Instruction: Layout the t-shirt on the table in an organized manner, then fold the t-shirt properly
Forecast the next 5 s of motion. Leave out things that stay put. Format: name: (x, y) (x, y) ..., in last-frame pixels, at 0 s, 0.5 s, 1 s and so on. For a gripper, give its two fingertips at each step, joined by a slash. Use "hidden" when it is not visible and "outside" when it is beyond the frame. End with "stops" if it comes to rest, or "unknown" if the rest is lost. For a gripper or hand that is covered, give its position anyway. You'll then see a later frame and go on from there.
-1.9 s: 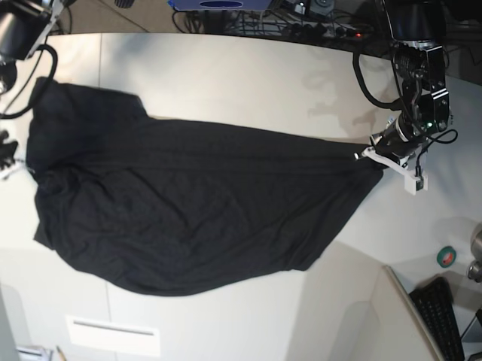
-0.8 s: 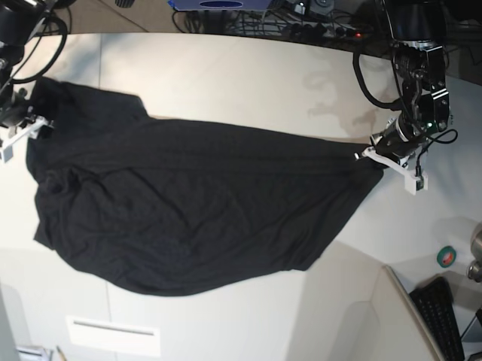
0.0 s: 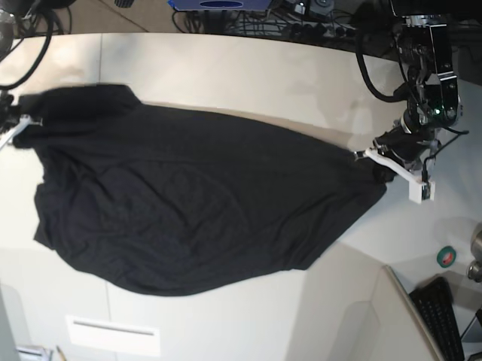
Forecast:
black t-shirt: (190, 188) (166, 232) (162, 305) (169, 274) (180, 240) (190, 206) (196, 190) (196, 199) (196, 209) (196, 214) (196, 216)
robot's left gripper: (378, 181)/(377, 181) (340, 271)/(339, 271) outside (369, 259)/(368, 259) (366, 164)/(365, 165) (380, 129)/(379, 129) (393, 102)/(392, 102) (394, 133)/(393, 133) (396, 159)/(395, 159) (380, 178)/(379, 178) (389, 190)/(388, 190)
robot's right gripper: (17, 146)/(16, 146) (22, 261)/(21, 261) outside outside (21, 136)/(21, 136) (24, 109)/(23, 109) (13, 104)/(13, 104) (9, 144)/(9, 144) (22, 178)/(21, 178) (33, 193)/(32, 193) (36, 205)/(36, 205)

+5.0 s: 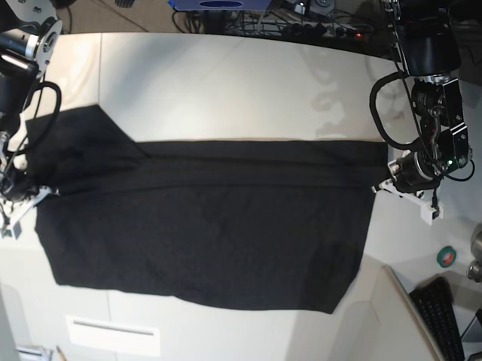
robot's left gripper: (389, 190)/(388, 190) (388, 191)/(387, 191) (414, 183)/(381, 198) (434, 152)/(419, 158) (426, 150)/(426, 150) (424, 146)/(424, 146) (423, 141)/(423, 142) (418, 130)/(413, 132) (395, 139)/(375, 153) (377, 153)/(369, 159) (372, 153)/(371, 154)
robot's right gripper: (36, 205)/(36, 205) (38, 210)/(37, 210) (14, 194)/outside (31, 148)/(13, 139) (26, 140)/(26, 139) (37, 215)/(36, 214) (52, 262)/(51, 262) (61, 261)/(35, 253) (49, 185)/(24, 180) (40, 161)/(20, 148) (44, 166)/(32, 148)

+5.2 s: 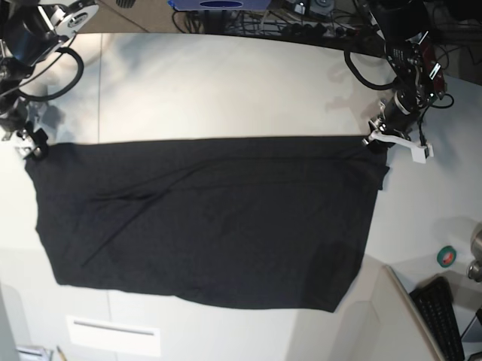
black t-shirt: (205, 218) (205, 218) (208, 229) (208, 212) (208, 196) (215, 208) (186, 268) (188, 302) (192, 298) (183, 211) (192, 187)
robot's left gripper: (374, 151)/(373, 151) (373, 152)/(372, 152) (394, 188)/(393, 189) (410, 302)/(409, 302) (404, 180)/(403, 180) (403, 219)/(402, 219) (374, 336)/(373, 337) outside (359, 276)/(358, 276) (354, 181)/(353, 180) (383, 129)/(381, 129)
robot's right gripper: (39, 159)/(27, 140) (40, 158)/(39, 156) (10, 197)/(9, 196) outside outside outside outside outside outside (21, 141)/(20, 141) (21, 110)/(21, 110)

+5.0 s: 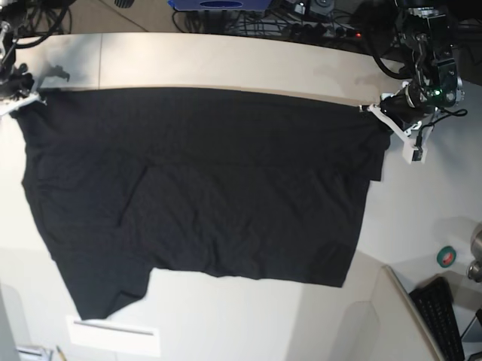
black t-shirt: (192, 187) (197, 169) (198, 159) (199, 156) stops
robot's left gripper: (383, 129)/(381, 129) (398, 110)/(397, 110) (398, 97)/(396, 97) (412, 97)/(399, 98) (455, 145)/(424, 153) (400, 229)/(369, 233) (385, 222)/(355, 225) (386, 232)/(356, 235) (387, 228)/(357, 231) (389, 228)/(359, 231) (392, 222)/(362, 225)
robot's right gripper: (21, 110)/(21, 110) (21, 89)/(20, 89) (25, 76)/(24, 75) (29, 73)/(14, 63) outside (35, 229)/(19, 220) (54, 213)/(37, 206) (42, 222)/(41, 222) (66, 184)/(61, 181) (50, 227)/(32, 211) (60, 211)/(43, 198)

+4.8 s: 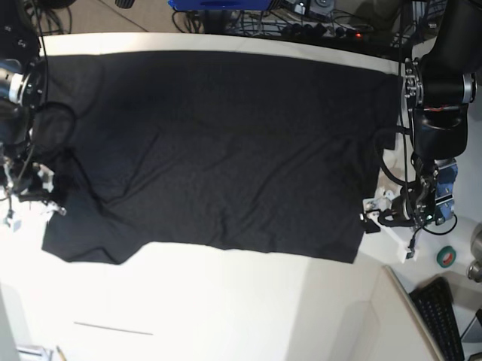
robot's left gripper: (392, 222)/(362, 225) (392, 222)/(362, 225) (386, 247)/(356, 252) (376, 220)/(346, 224) (356, 215)/(355, 216) (369, 200)/(367, 200) (383, 173)/(361, 176) (394, 206)/(362, 213) (388, 206)/(362, 211) (385, 206)/(358, 210) (362, 212)/(361, 212)
robot's right gripper: (55, 210)/(38, 197) (59, 207)/(51, 201) (55, 208)/(55, 207) (51, 225)/(51, 225) stops

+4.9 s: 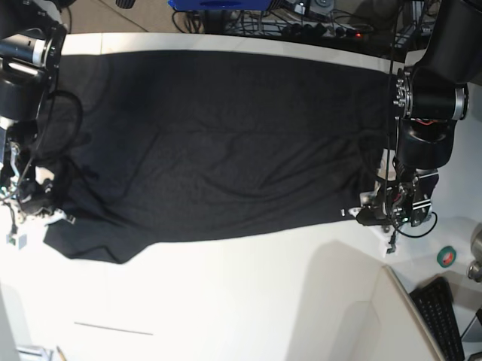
black t-shirt: (200, 147) (206, 154) (206, 154) (205, 154) (206, 152) (208, 150) (208, 148) (206, 132) (207, 118) stops
robot's left gripper: (365, 210)/(358, 211) (365, 258)/(364, 259) (352, 278)/(350, 278) (355, 245)/(354, 245) (374, 245)/(372, 245) (382, 241)/(381, 241) (385, 245)/(383, 246) (395, 200)/(394, 201) (405, 166)/(403, 166) (401, 150)/(399, 151) (401, 148)/(400, 148)
robot's right gripper: (51, 224)/(51, 224) (46, 245)/(45, 245) (37, 257)/(36, 257) (41, 232)/(40, 232) (34, 222)/(34, 222) (32, 223)/(32, 223) (25, 231)/(25, 231) (19, 191)/(18, 191) (19, 158)/(19, 158) (27, 132)/(26, 132) (34, 123)/(33, 123)

